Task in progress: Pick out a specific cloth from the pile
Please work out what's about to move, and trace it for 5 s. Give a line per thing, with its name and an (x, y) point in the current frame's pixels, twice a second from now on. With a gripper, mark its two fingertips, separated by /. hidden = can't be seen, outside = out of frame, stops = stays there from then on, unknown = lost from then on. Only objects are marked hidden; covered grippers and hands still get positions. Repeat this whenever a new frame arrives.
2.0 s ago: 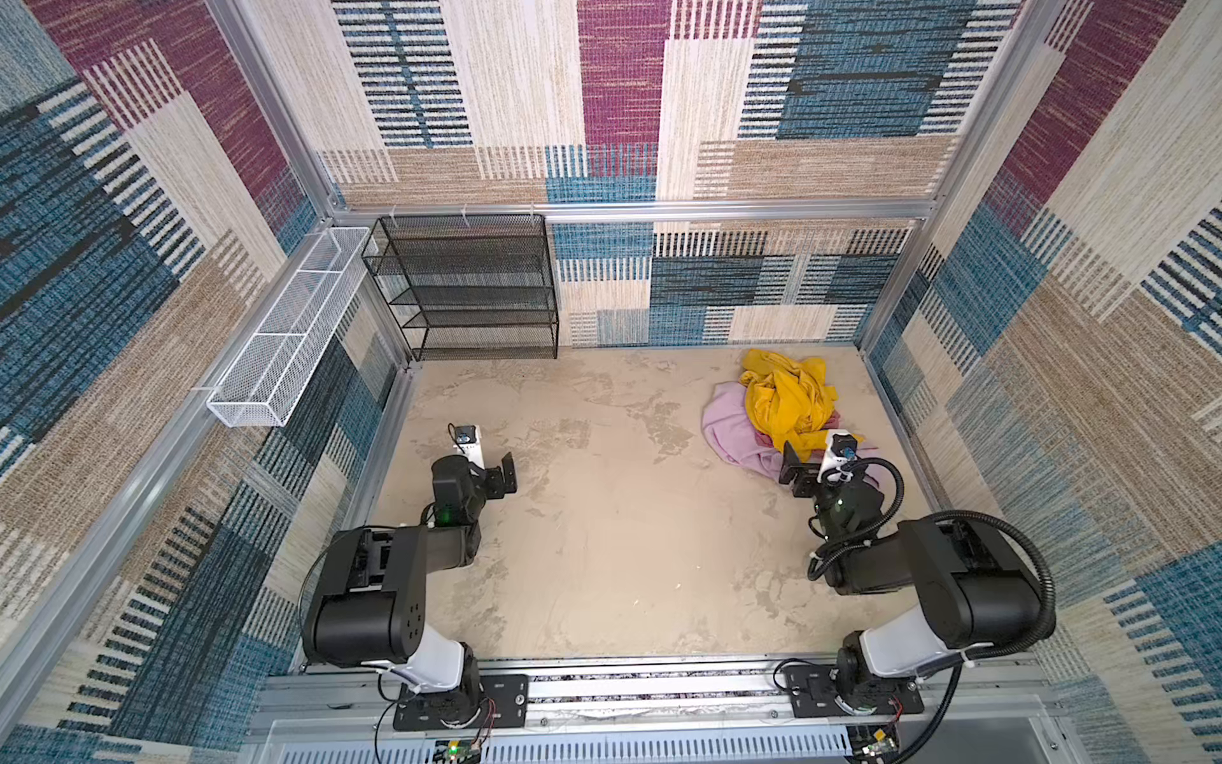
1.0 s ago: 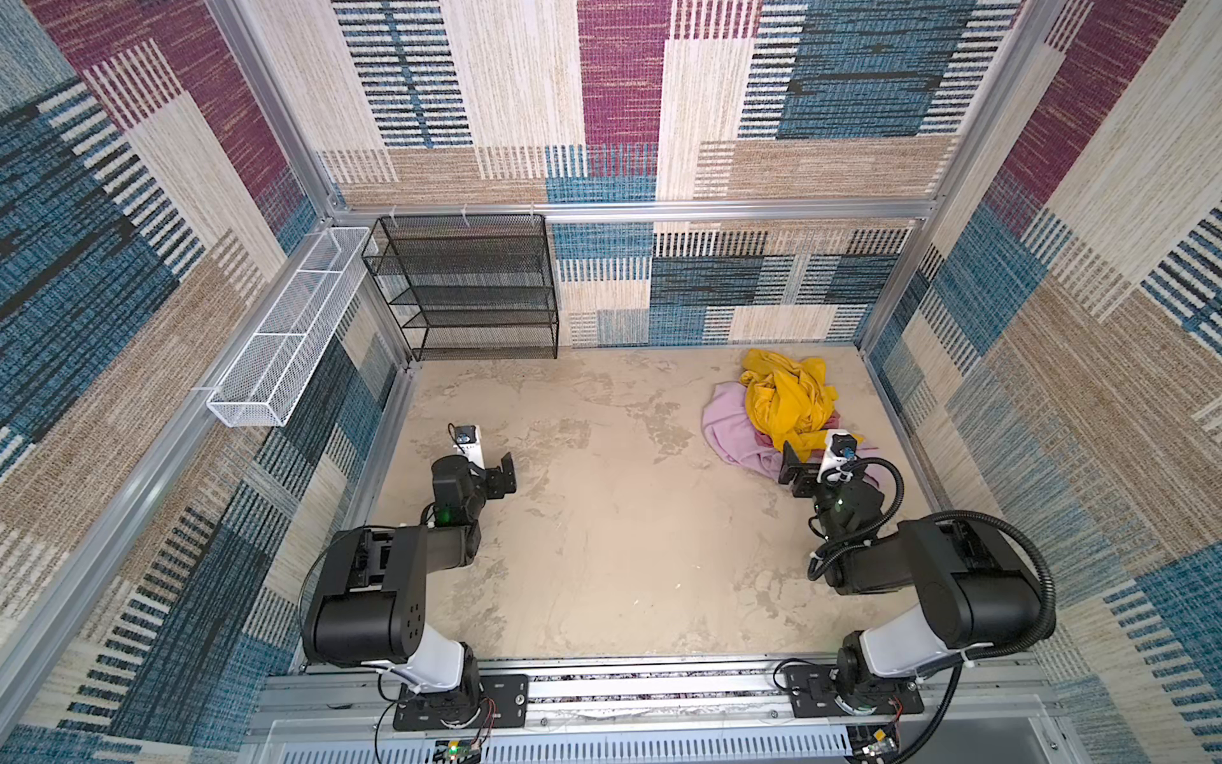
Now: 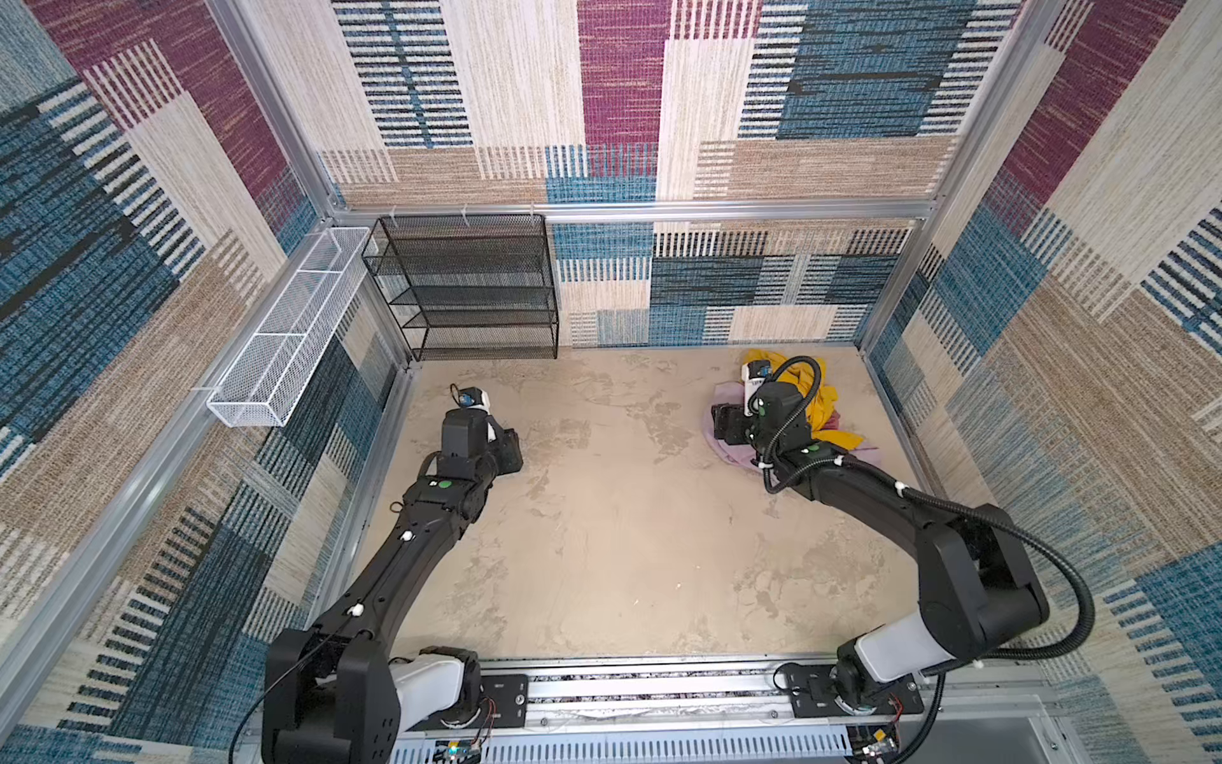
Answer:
light pink cloth: (768, 435) (768, 435) (768, 435) (770, 435) (776, 432) (782, 425) (787, 416) (775, 401) (762, 382) (747, 352) (710, 350)
yellow cloth: (789, 397) (789, 397) (789, 397) (790, 397) (796, 399) (805, 403) (812, 409) (812, 405) (800, 407) (789, 406) (784, 405)
dark red cloth: (792, 428) (792, 428) (792, 428) (792, 428) (792, 428) hidden hidden hidden (756, 424) stops
robot's right gripper: (714, 408)/(750, 407) (701, 424)/(731, 424) (704, 431)/(727, 432) (717, 427)/(719, 427) (733, 397)/(735, 397) (758, 374)/(760, 374) (775, 345)/(777, 346) (787, 318)/(789, 318) (795, 282)/(797, 282) (783, 243)/(784, 243) (730, 240)/(731, 239)

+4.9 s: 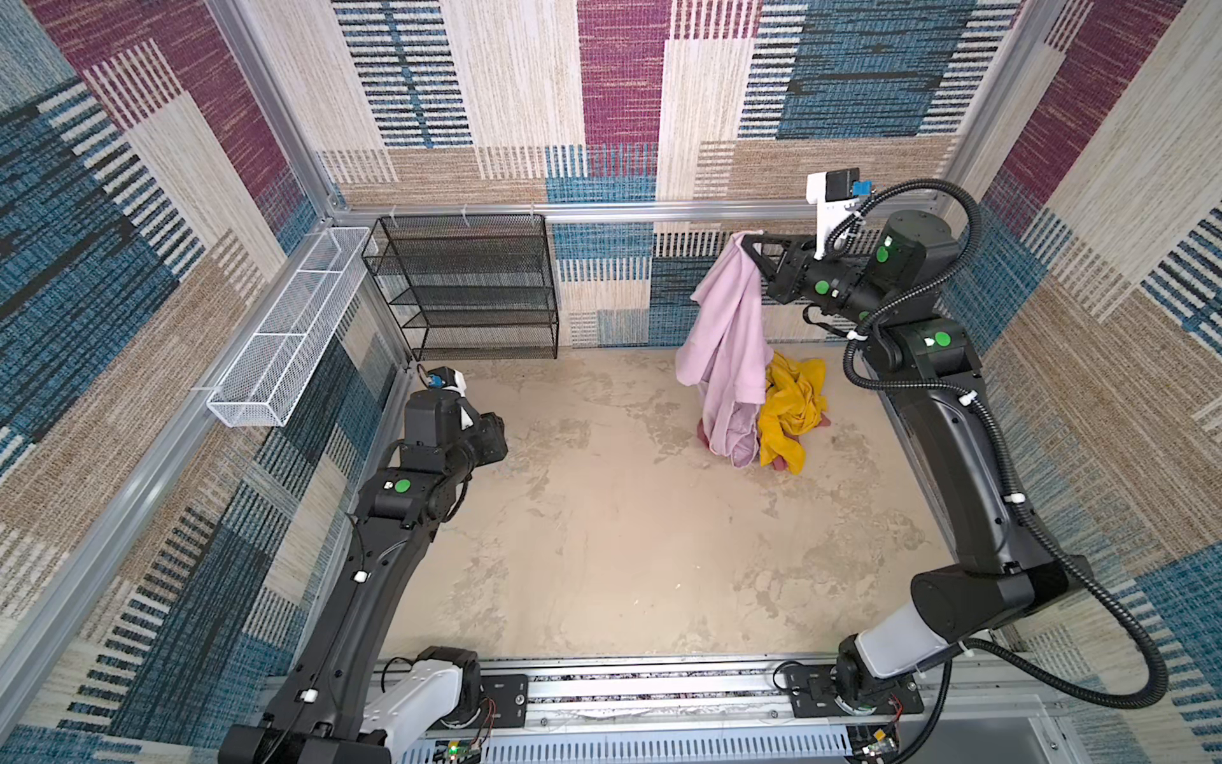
light pink cloth: (726, 348) (648, 362) (575, 390) (527, 433) (512, 460) (510, 472) (508, 485) stops
robot's left gripper: (476, 430)/(501, 422) (445, 447)/(474, 438) (409, 476)/(442, 466) (393, 512)/(429, 499) (394, 537)/(429, 523) (409, 563)/(443, 550) (432, 566)/(463, 553) (496, 512)/(518, 501) (537, 476)/(557, 468) (577, 455)/(596, 450) (580, 461)/(597, 457)
robot's right gripper: (744, 240)/(745, 240) (652, 268)/(653, 267) (554, 293)/(555, 292) (490, 353)/(491, 352) (475, 427)/(475, 426) (479, 459)/(490, 451) (508, 448)/(529, 435) (596, 444)/(621, 431) (658, 449)/(685, 440) (692, 461)/(721, 456) (698, 459)/(727, 455)

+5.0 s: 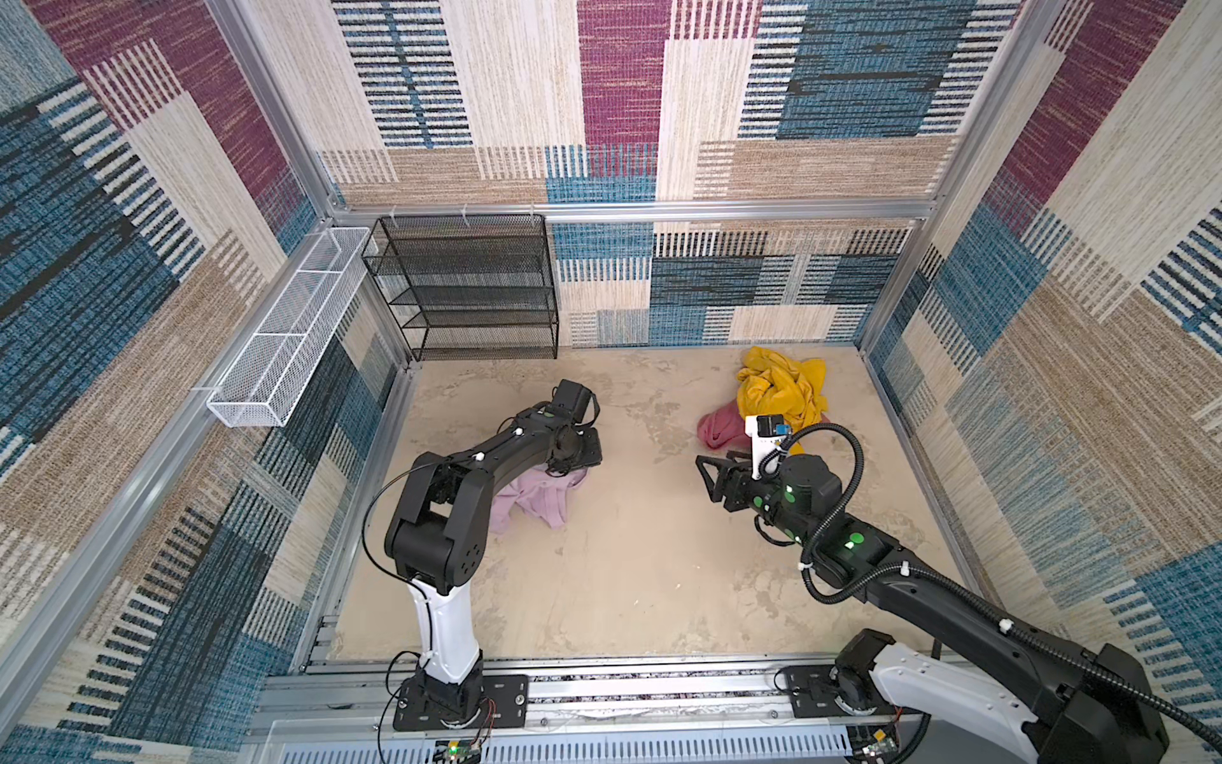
light pink cloth: (516, 489) (516, 489) (520, 485) (545, 469) (544, 469) (537, 476) stops
robot's left gripper: (580, 461)/(597, 457) (586, 461)/(595, 460) (593, 454)/(594, 454) (591, 395)/(592, 395) (510, 412)/(510, 412) (473, 444)/(474, 444) (467, 461)/(467, 460) (462, 469)/(474, 461) (488, 448)/(501, 442) (568, 456)/(583, 455) (591, 468)/(609, 471)
robot's right gripper: (698, 459)/(727, 455) (698, 459)/(728, 455) (706, 452)/(737, 449) (696, 431)/(726, 427) (672, 412)/(701, 405) (663, 417)/(691, 409) (664, 418)/(691, 410) (663, 419)/(691, 411) (663, 423)/(691, 415) (671, 429)/(699, 422) (679, 427)/(708, 420)

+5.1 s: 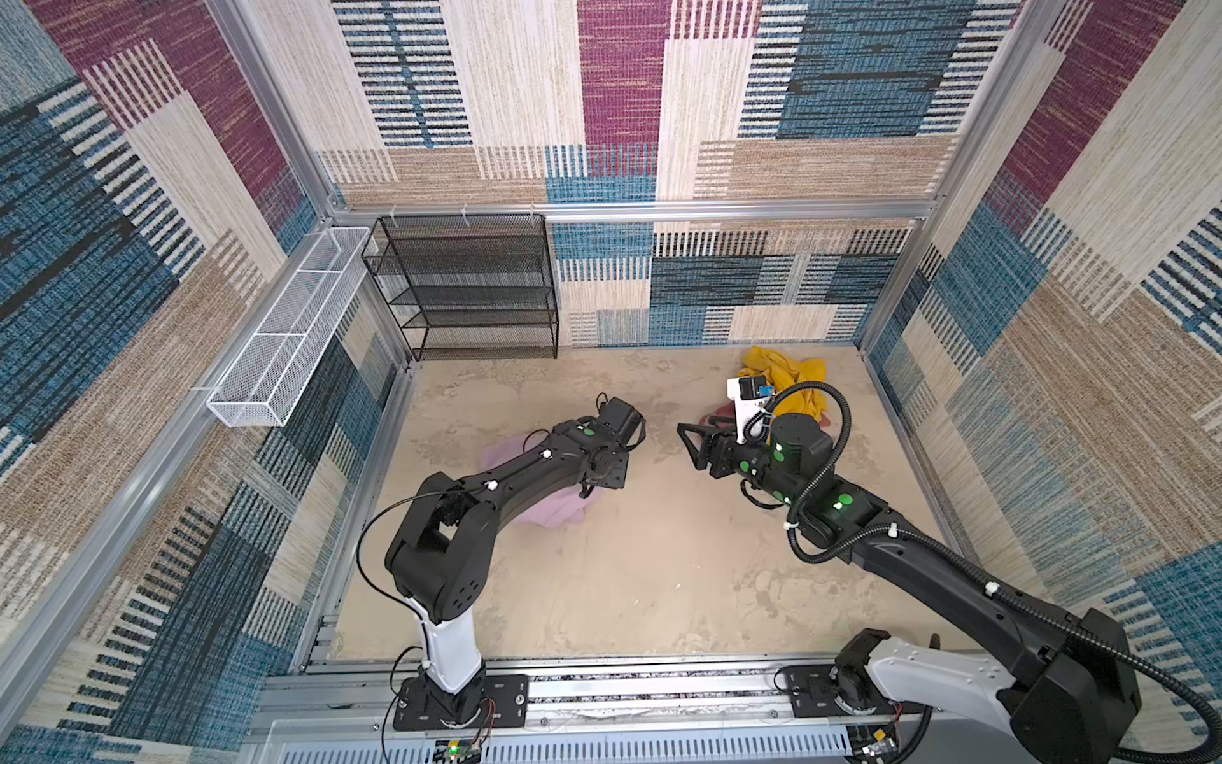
light pink cloth: (537, 478) (537, 478) (536, 478) (533, 478) (522, 482) (510, 482) (502, 473) (500, 464) stops
robot's left gripper: (592, 469)/(610, 473) (585, 478)/(602, 483) (590, 487)/(591, 487) (584, 464)/(585, 465) (517, 460)/(517, 460) (503, 466)/(504, 466) (497, 444)/(498, 444) (503, 438)/(516, 433) (504, 436)/(520, 433) (486, 441)/(507, 437) (461, 452)/(488, 447)
robot's right gripper: (679, 427)/(708, 421) (675, 424)/(704, 418) (678, 427)/(707, 420) (680, 428)/(709, 421) (678, 430)/(706, 423) (674, 425)/(702, 418) (672, 420)/(701, 415) (683, 417)/(713, 413) (712, 412)/(744, 410) (754, 418)/(800, 419) (792, 440)/(842, 446)

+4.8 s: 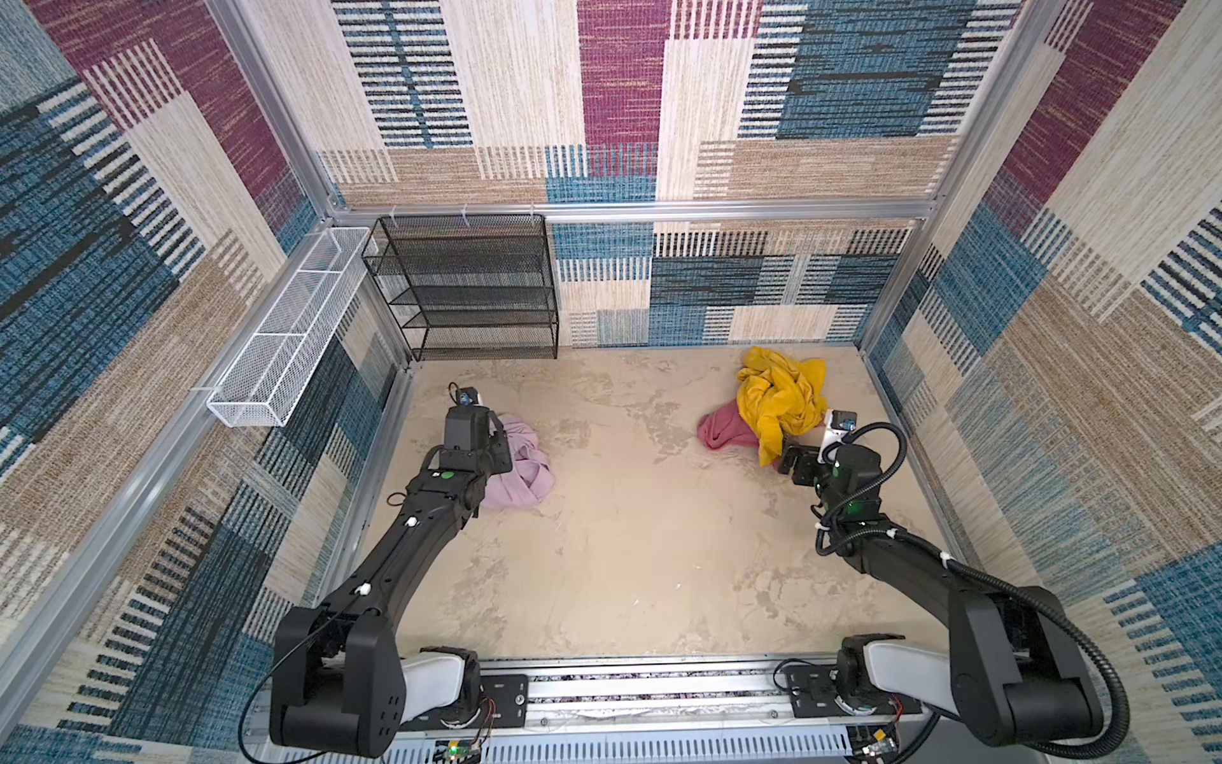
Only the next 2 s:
robot's left gripper: (473, 445)/(499, 440) (452, 460)/(478, 454) (458, 464)/(483, 460) stops

